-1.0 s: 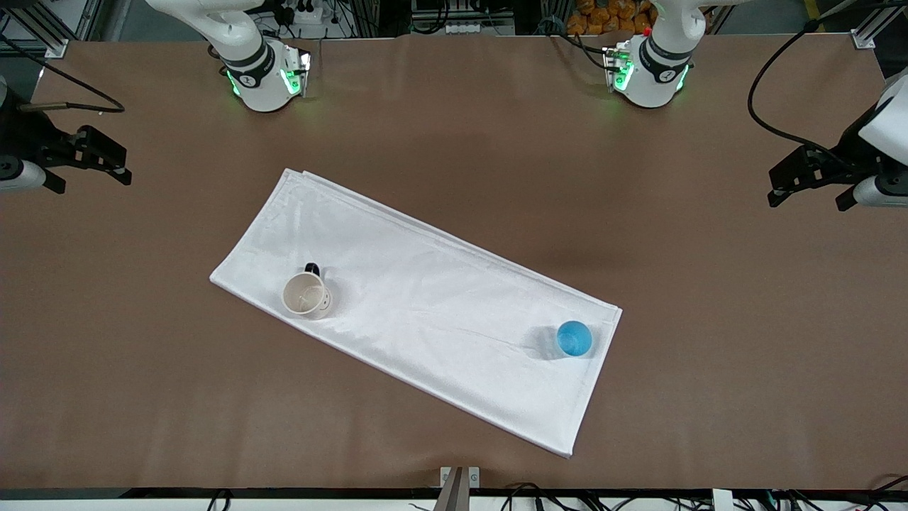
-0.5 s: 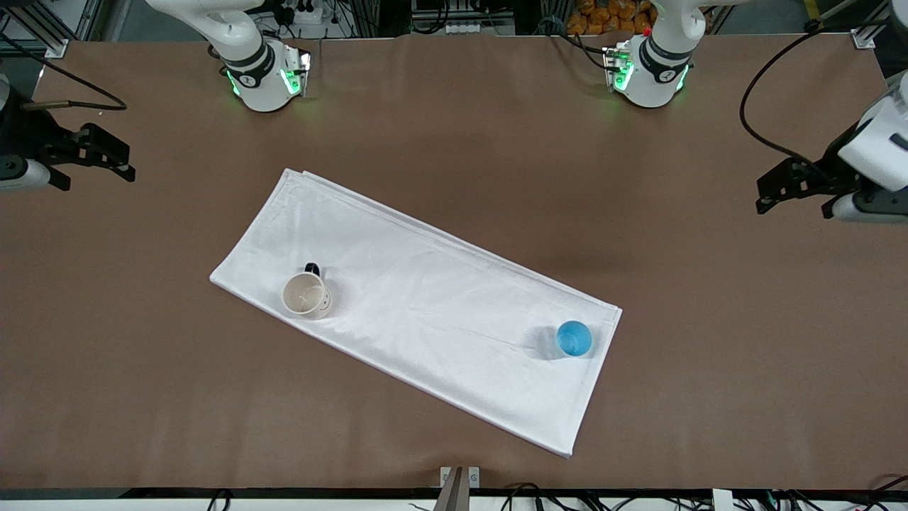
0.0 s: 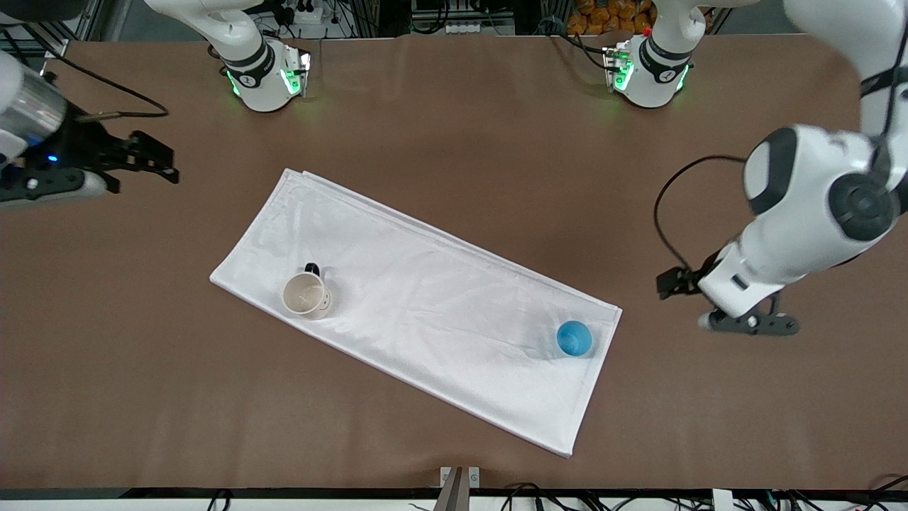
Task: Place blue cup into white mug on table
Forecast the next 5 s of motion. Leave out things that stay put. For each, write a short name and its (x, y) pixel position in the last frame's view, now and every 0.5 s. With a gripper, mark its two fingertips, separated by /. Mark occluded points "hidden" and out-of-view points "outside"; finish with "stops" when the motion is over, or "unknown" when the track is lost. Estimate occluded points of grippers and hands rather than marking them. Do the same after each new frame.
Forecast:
white mug: (306, 294) (306, 294) (306, 294) (306, 294) (306, 294) (306, 294) (309, 295) (374, 272) (453, 225) (488, 210) (492, 209)
blue cup: (573, 338) (573, 338) (573, 338) (576, 341) (580, 345) (602, 352) (627, 345) (637, 314) (651, 285) (652, 261) (649, 250)
robot's left gripper: (663, 296)/(711, 299) (611, 338)/(653, 336) (585, 341)/(625, 338) (573, 345)/(608, 339) (588, 350)/(596, 348) (614, 351)/(615, 351) (643, 345)/(644, 344) (655, 314)/(657, 314) (669, 287)/(671, 287) (669, 260)/(670, 260) (667, 250)/(668, 250)
robot's right gripper: (122, 187)/(177, 178) (225, 210)/(273, 202) (279, 211)/(323, 206) (288, 233)/(327, 231) (293, 252)/(329, 252) (295, 266)/(317, 266) (308, 270)/(316, 270) (365, 249)/(372, 249) (452, 192)/(460, 192) (483, 183)/(490, 182) (482, 181)/(505, 181)

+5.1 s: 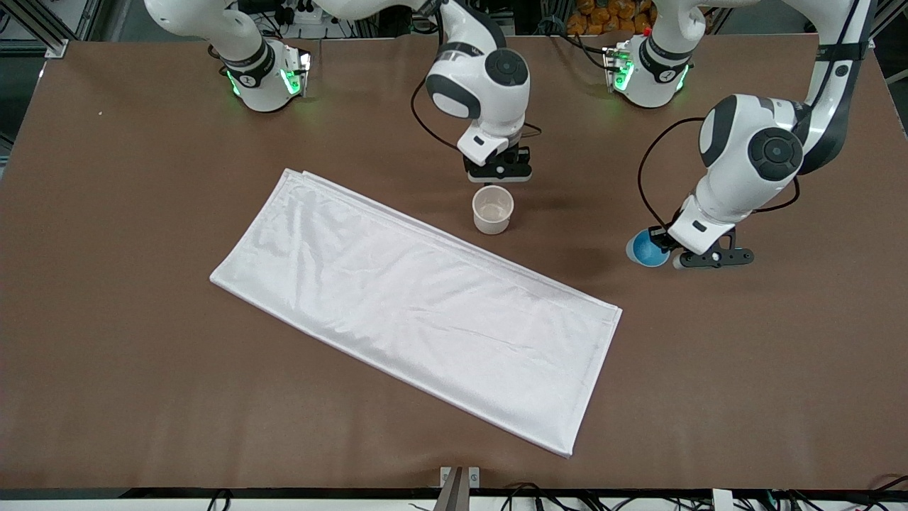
blue cup: (648, 248) (607, 233) (560, 218) (513, 203) (489, 199) (491, 207) stops
robot's left gripper: (664, 250)/(665, 250) (622, 232)/(623, 232) (554, 192)/(556, 192) (506, 176)/(508, 176) (503, 192)/(505, 192) (509, 210)/(526, 206) (578, 260)/(622, 247) (639, 257)/(688, 251) (738, 214)/(791, 211) (786, 201)/(847, 203) (777, 204)/(836, 210)
robot's right gripper: (480, 177)/(507, 176) (448, 145)/(494, 146) (319, 159)/(373, 154) (173, 184)/(230, 178) (98, 191)/(156, 185) (79, 191)/(138, 185) (78, 187)/(137, 180) (81, 187)/(140, 181) stops

